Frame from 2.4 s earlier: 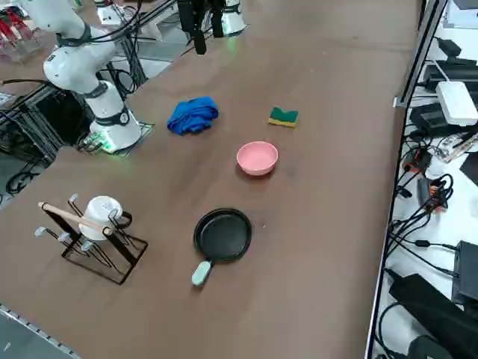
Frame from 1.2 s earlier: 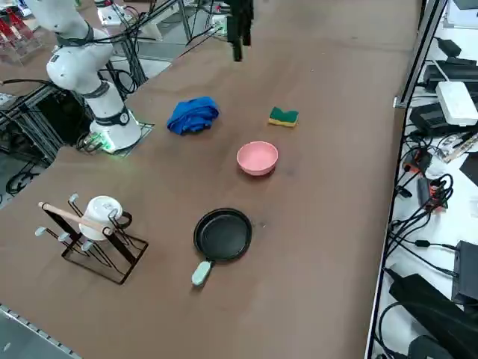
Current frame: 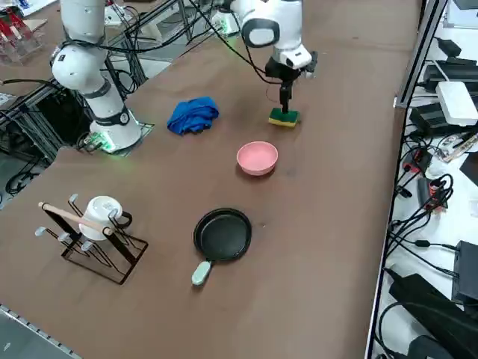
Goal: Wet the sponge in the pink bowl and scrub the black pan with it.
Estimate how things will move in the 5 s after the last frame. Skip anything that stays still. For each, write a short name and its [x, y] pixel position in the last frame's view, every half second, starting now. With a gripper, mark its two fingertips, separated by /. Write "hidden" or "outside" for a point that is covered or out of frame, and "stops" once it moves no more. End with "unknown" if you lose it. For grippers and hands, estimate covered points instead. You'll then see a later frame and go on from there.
green and yellow sponge: [283, 117] [283, 117] [283, 117] [283, 117] [284, 114] [286, 109] [284, 109] [271, 125] [257, 140] [254, 147] [255, 153]
gripper: [285, 112]/[289, 98] [286, 120]/[289, 106] [285, 122]/[288, 108] [284, 126]/[286, 114] [286, 124]/[287, 118] [290, 119]/[290, 116] [286, 110]/[287, 107] [271, 125]/[272, 121] [254, 149]/[256, 145] [254, 155]/[255, 151] [256, 159]/[257, 155]

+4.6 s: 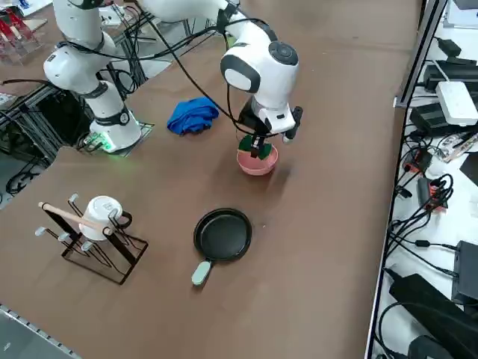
green and yellow sponge: [255, 148] [256, 154] [257, 158] [258, 159] [245, 171] [232, 182] [222, 202] [214, 230] [221, 229] [228, 228] [228, 230]
gripper: [254, 155]/[256, 150] [256, 161]/[257, 157] [255, 166]/[257, 162] [258, 165]/[259, 160] [254, 148]/[256, 144] [237, 174]/[239, 170] [219, 214]/[222, 209] [214, 233]/[217, 228] [216, 244]/[219, 238] [231, 236]/[233, 230] [225, 227]/[228, 221]

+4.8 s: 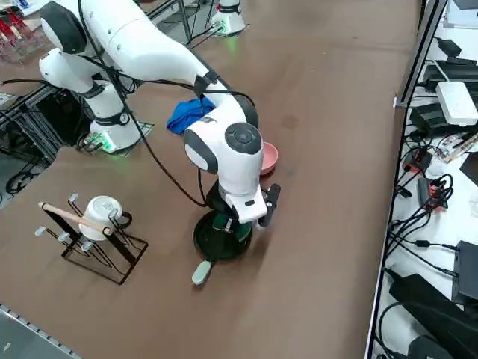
green and yellow sponge: [232, 227] [224, 233] [217, 239] [213, 241] [219, 234] [225, 227] [218, 232] [207, 242] [214, 235] [222, 227] [228, 218]
gripper: [232, 231]/[234, 226] [220, 225]/[222, 220] [206, 238]/[208, 232] [217, 249]/[220, 243] [229, 244]/[232, 238] [229, 229]/[231, 223] [212, 234]/[214, 228] [208, 246]/[210, 240] [220, 251]/[222, 245] [234, 234]/[236, 228] [224, 225]/[226, 219]

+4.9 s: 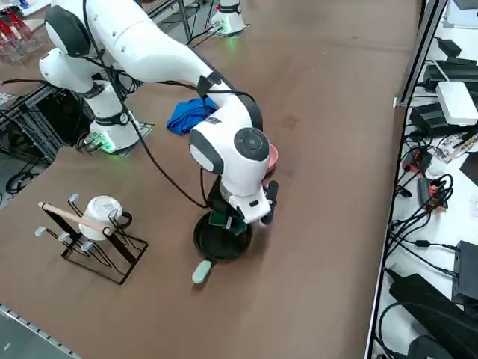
green and yellow sponge: [228, 222] [230, 205] [232, 188] [260, 137] [277, 108] [282, 105] [282, 108] [282, 112] [282, 116] stops
gripper: [228, 226]/[229, 220] [220, 225]/[221, 219] [232, 195]/[234, 190] [263, 140]/[263, 135] [278, 113]/[279, 110] [284, 108]/[285, 105] [282, 114]/[284, 110] [282, 121]/[283, 117] [281, 125]/[284, 116] [284, 121]/[288, 108] [286, 94]/[290, 81]

